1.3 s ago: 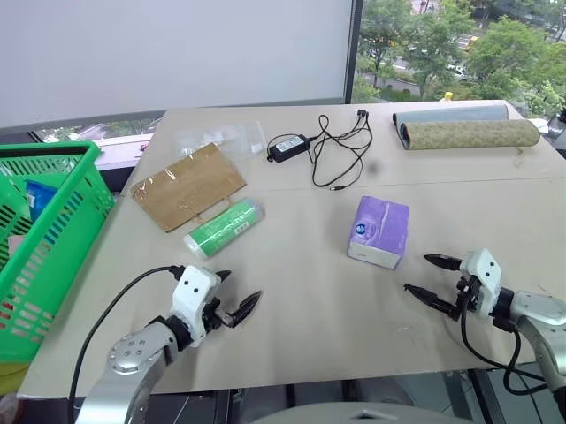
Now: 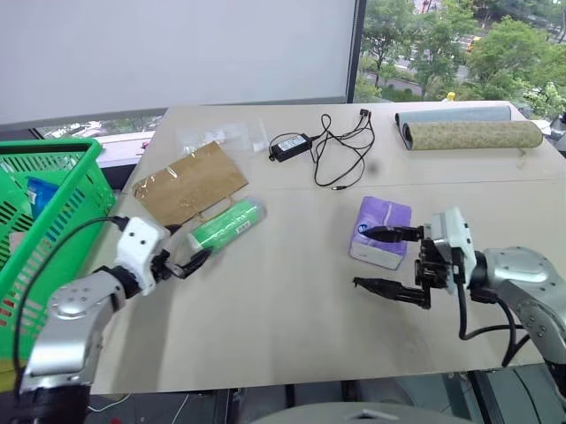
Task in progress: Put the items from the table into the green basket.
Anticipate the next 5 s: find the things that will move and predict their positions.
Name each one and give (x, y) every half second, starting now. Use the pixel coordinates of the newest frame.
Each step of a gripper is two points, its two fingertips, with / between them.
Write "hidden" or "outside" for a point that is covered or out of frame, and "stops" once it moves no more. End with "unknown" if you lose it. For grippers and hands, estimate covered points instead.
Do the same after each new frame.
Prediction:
green roll of plastic bags: (225, 228) (229, 220) (105, 172) hidden hidden hidden hidden hidden hidden hidden hidden
purple tissue pack: (379, 232) (379, 232) (383, 233) (394, 238) (384, 236) (378, 228) (374, 224) (356, 232) (338, 239) (330, 238) (260, 177)
brown paper bag: (188, 187) (188, 185) (191, 183) (204, 179) (194, 185) (186, 189) (185, 190) (184, 191) (182, 192) (168, 198) (156, 202)
left gripper: (181, 225)/(213, 247) (200, 226)/(228, 241) (86, 191)/(115, 197) (3, 170)/(22, 172) (164, 206)/(187, 227) (230, 224)/(253, 256) (245, 228)/(265, 264) (274, 231)/(291, 270) (303, 233)/(318, 276) (325, 240)/(332, 264) (256, 178)/(269, 190)
right gripper: (361, 232)/(353, 280) (351, 222)/(341, 269) (329, 186)/(319, 234) (317, 164)/(306, 211) (361, 199)/(348, 241) (380, 222)/(367, 246) (381, 228)/(369, 239) (373, 215)/(358, 240) (365, 201)/(348, 240) (397, 226)/(378, 263) (375, 210)/(357, 250)

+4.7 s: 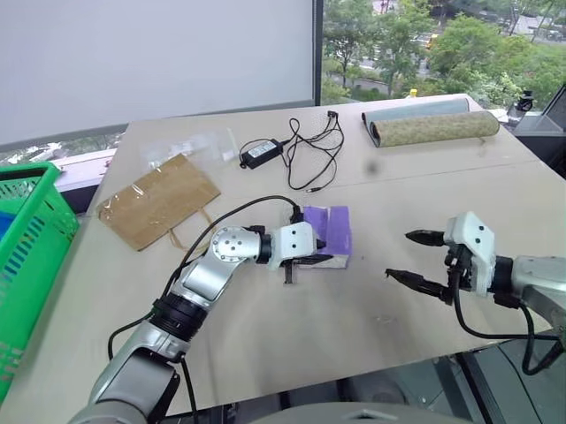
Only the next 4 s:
purple tissue pack: (325, 237) (217, 137) (51, 166) (65, 199) (103, 208) (127, 213) (133, 214) (135, 211) (134, 195)
brown paper bag: (158, 201) (154, 202) (203, 182) (213, 180) (206, 182) (202, 184) (205, 184) (205, 184) (210, 178)
left gripper: (326, 244)/(333, 256) (209, 134)/(226, 147) (39, 158)/(58, 160) (65, 184)/(96, 180) (129, 185)/(167, 192) (151, 182)/(193, 192) (108, 200)/(149, 208) (104, 193)/(132, 201) (99, 178)/(122, 185)
right gripper: (405, 234)/(386, 271) (355, 194)/(338, 236) (322, 174)/(315, 220) (328, 181)/(320, 226) (358, 200)/(344, 238) (369, 211)/(353, 247) (340, 202)/(328, 247) (333, 206)/(321, 252) (325, 201)/(313, 247)

